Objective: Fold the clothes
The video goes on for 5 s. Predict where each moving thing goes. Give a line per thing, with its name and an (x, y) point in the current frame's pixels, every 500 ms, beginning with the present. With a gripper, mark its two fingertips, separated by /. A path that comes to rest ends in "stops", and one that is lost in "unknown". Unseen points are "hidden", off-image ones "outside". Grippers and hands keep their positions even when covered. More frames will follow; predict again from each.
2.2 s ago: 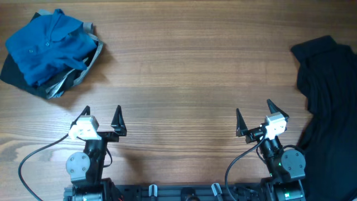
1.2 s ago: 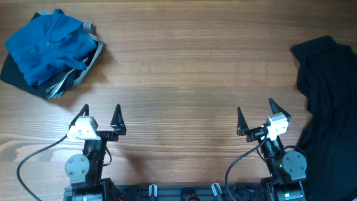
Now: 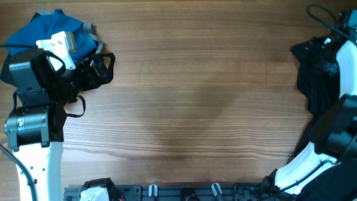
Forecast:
black polo shirt: (338, 126) (337, 126) (254, 108) (194, 97) (194, 96) (222, 89) (222, 89) (205, 90) (214, 88) (225, 87) (207, 85)
robot's left gripper: (85, 64)/(112, 58) (86, 66)/(113, 60) (57, 67)/(89, 55) (54, 63)/(86, 51) (67, 61)/(97, 51) (77, 60)/(106, 52) (151, 83)/(156, 83) (121, 83)/(127, 80) (114, 68)/(127, 63) (144, 58)/(149, 59) (129, 64)/(129, 64)
robot's right gripper: (307, 54)/(325, 66) (307, 76)/(310, 78) (174, 60)/(175, 60) (235, 47)/(255, 52) (265, 71)/(271, 75) (323, 52)/(329, 61) (253, 53)/(264, 58) (266, 88)/(267, 89) (298, 84)/(298, 84) (305, 63)/(310, 69) (272, 97)/(278, 102)

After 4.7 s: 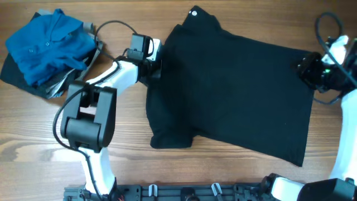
black polo shirt: (225, 87) (194, 84) (192, 83) stops
robot's left gripper: (159, 67)/(159, 67) (122, 66)/(128, 64) (108, 61)/(124, 57) (95, 84)/(112, 78) stops
robot's right gripper: (292, 64)/(298, 69) (267, 103)/(271, 107) (288, 81)/(293, 88) (276, 102)/(286, 112) (259, 130)/(270, 144) (261, 130)/(272, 144) (262, 140)/(268, 155) (262, 137)/(270, 150) (260, 139)/(264, 147) (256, 131)/(267, 148) (261, 140)/(261, 140)

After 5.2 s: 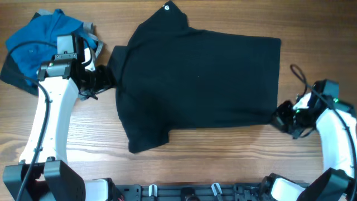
black polo shirt: (191, 79) (191, 78) (191, 78) (195, 73) (200, 67) (200, 66) stops
robot's left gripper: (96, 89)/(115, 82) (115, 128)/(130, 117) (138, 140)/(143, 137) (132, 99)/(132, 99) (136, 79)/(136, 79) (137, 66)/(138, 66) (138, 68)/(138, 68) (133, 70)/(133, 70) (131, 70)/(131, 70) (121, 80)/(137, 76) (138, 75)/(140, 75)
robot's right gripper: (270, 120)/(270, 120) (272, 117)/(272, 117) (271, 119)/(271, 119) (273, 120)/(273, 120) (273, 114)/(273, 114) (274, 111)/(274, 112) (275, 108)/(275, 109) (269, 100)/(269, 101) (271, 90)/(274, 93) (265, 92)/(277, 101) (263, 94)/(274, 104)

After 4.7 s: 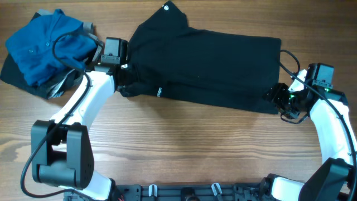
robot's left gripper: (121, 78)/(137, 75) (143, 78)/(154, 76) (154, 80)/(164, 82) (157, 77)/(159, 77) (157, 76)/(158, 76) (158, 62)/(169, 63) (149, 74)/(149, 74) (153, 61)/(153, 61) (138, 63)/(145, 62) (136, 76)/(142, 75) (136, 76)/(142, 75)
robot's right gripper: (264, 95)/(276, 104) (263, 94)/(275, 103) (263, 94)/(275, 103) (263, 93)/(275, 102) (263, 92)/(275, 102) (263, 92)/(275, 101) (263, 93)/(275, 102) (263, 93)/(275, 102) (264, 94)/(274, 101) (260, 97)/(269, 105) (265, 93)/(266, 94)

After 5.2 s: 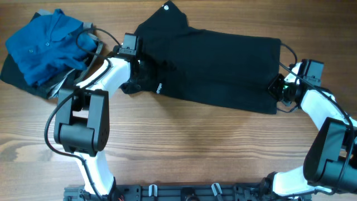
black polo shirt: (199, 64) (199, 64) (194, 69) (196, 70) (196, 70) (197, 71) (203, 73) stops
robot's left gripper: (136, 76)/(142, 75) (134, 76)/(147, 74) (116, 88)/(132, 83) (110, 87)/(127, 82) (120, 79)/(136, 79) (120, 80)/(137, 79) (133, 80)/(146, 82) (139, 78)/(139, 78) (130, 81)/(144, 83) (134, 90)/(139, 90) (133, 77)/(136, 77)
robot's right gripper: (268, 85)/(268, 85) (261, 90)/(269, 97) (261, 104)/(273, 115) (269, 104)/(283, 118) (265, 104)/(278, 116) (273, 116)/(273, 116) (278, 115)/(279, 115) stops

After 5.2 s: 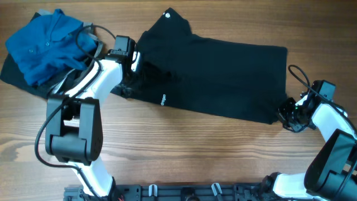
black polo shirt: (203, 73) (203, 73) (202, 73) (201, 79) (200, 85) (197, 93) (196, 97) stops
robot's left gripper: (124, 83)/(140, 85) (122, 90)/(131, 90) (106, 91)/(118, 90) (115, 94)/(129, 92) (119, 104)/(119, 104) (119, 129)/(119, 129) (99, 80)/(117, 72) (142, 40)/(156, 42) (150, 39)/(163, 42) (155, 41)/(155, 41) (151, 43)/(151, 43)
robot's right gripper: (278, 115)/(279, 115) (278, 115)/(279, 115) (278, 115)/(279, 116) (278, 115)/(279, 116) (280, 124)/(281, 125) (284, 127)/(287, 132) (301, 74)/(309, 82) (298, 72)/(306, 80) (294, 79)/(302, 86) (305, 64)/(310, 68) (276, 57)/(284, 60)

